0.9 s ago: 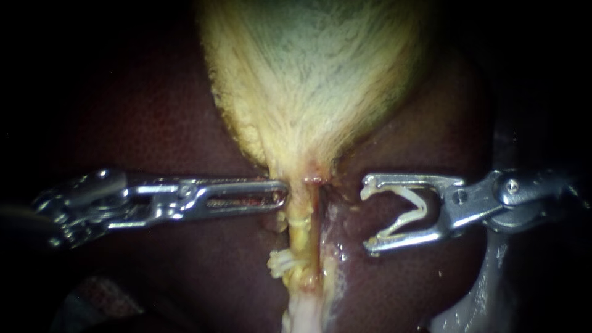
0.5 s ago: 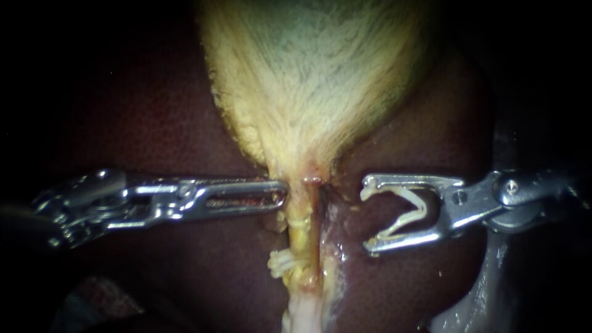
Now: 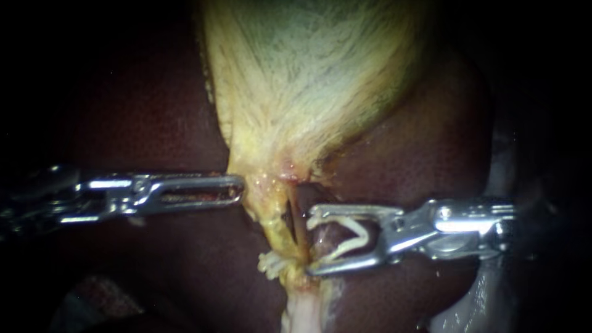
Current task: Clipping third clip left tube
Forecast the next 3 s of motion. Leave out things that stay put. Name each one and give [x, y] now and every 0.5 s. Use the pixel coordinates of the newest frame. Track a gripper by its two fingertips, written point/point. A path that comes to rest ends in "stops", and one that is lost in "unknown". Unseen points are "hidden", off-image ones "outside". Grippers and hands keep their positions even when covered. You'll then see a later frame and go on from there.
white surgical clip: [339, 240] [309, 234] [291, 238] [272, 250] [274, 245] [271, 240] [268, 235]
right gripper: [311, 211]/[306, 271] [285, 208]/[278, 261] [278, 211]/[262, 261] [272, 225]/[243, 276] [272, 220]/[243, 269] [258, 227]/[241, 256] [243, 233]/[239, 243]

